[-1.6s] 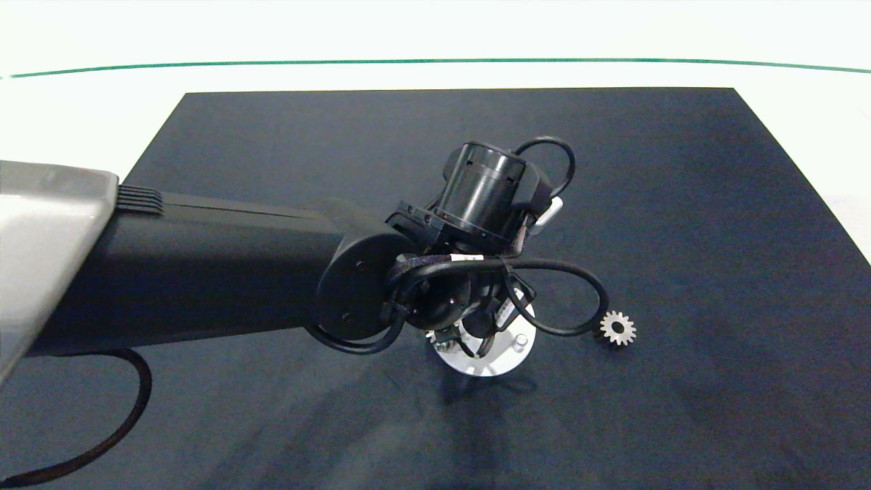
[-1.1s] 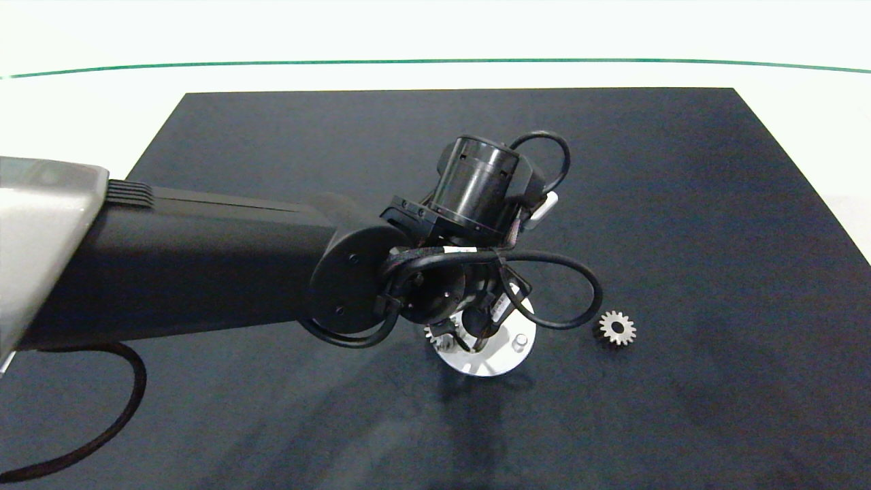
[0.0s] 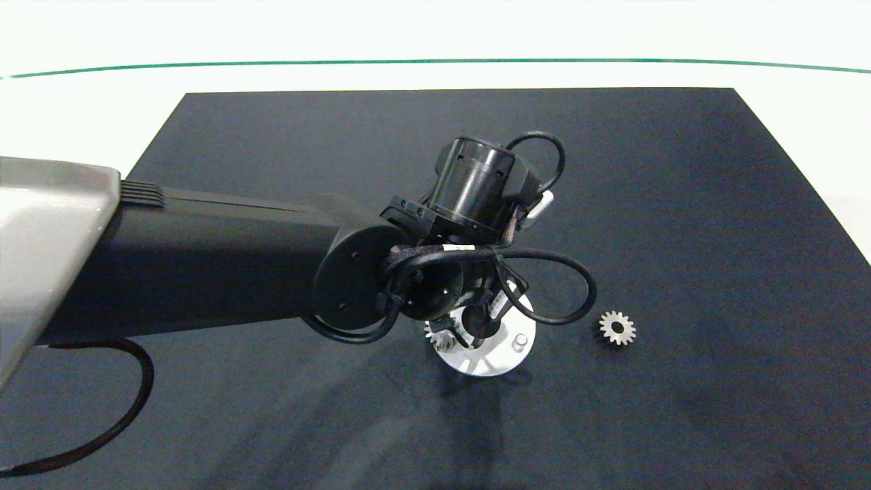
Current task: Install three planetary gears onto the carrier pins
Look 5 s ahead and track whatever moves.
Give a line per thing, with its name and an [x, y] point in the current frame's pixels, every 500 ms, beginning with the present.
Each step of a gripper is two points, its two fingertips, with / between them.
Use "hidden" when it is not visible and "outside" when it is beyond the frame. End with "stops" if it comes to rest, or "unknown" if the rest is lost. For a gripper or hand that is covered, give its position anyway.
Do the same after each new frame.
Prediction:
robot's left gripper: [491, 268]/[491, 268] [492, 270]/[492, 270] [466, 248]/[523, 300] [457, 241]/[515, 293] [283, 195]/[366, 241] outside outside outside stops
robot's right gripper: outside outside outside outside outside [749, 358]/[823, 309] [617, 371]/[675, 317] [599, 343]/[661, 296] [586, 336]/[645, 295] [589, 339]/[644, 306] [591, 339]/[636, 312]

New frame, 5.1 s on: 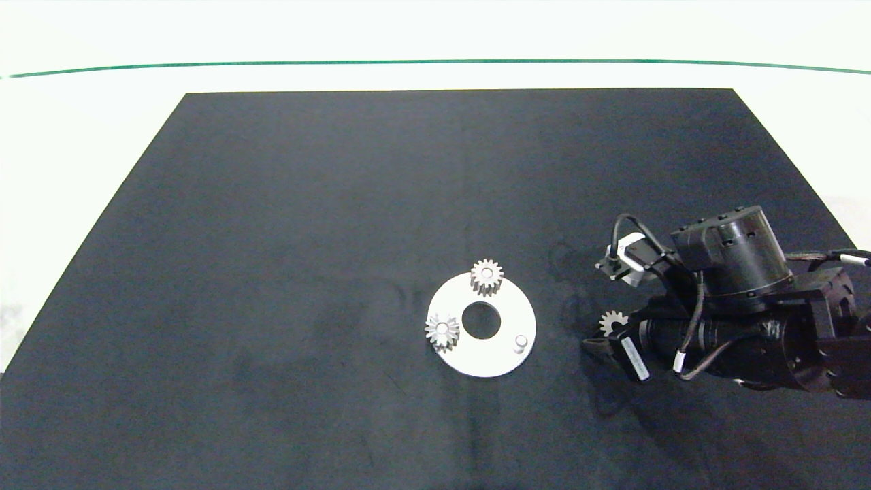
small silver gear: [616, 329] [616, 329] [615, 328] [616, 328] [614, 326] [608, 324] [584, 326] [565, 329] [550, 332] [535, 336] [528, 336]
robot's right gripper: [593, 338]/[636, 313] [596, 335]/[629, 316] [600, 330]/[624, 316] [606, 327]/[620, 318] [608, 324]/[614, 321] [607, 320]/[609, 319] [587, 314]/[589, 312] [560, 330]/[562, 328] [544, 330]/[546, 328] [532, 334]/[534, 332] [523, 329]/[525, 327]

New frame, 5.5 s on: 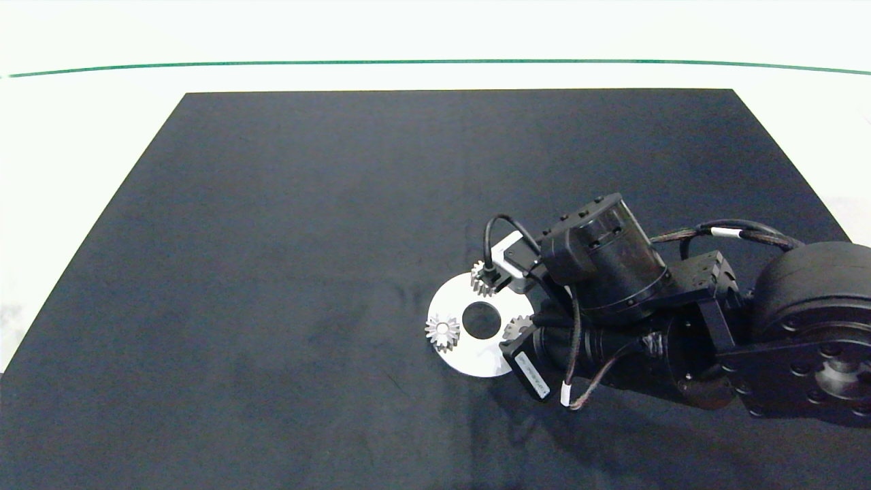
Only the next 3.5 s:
robot's right gripper: [519, 330]/[521, 328] [517, 331]/[520, 330] [517, 332]/[519, 331] [520, 331]/[523, 329] [520, 333]/[522, 332] [492, 364]/[550, 310] [495, 354]/[556, 302] [643, 302]/[725, 254]

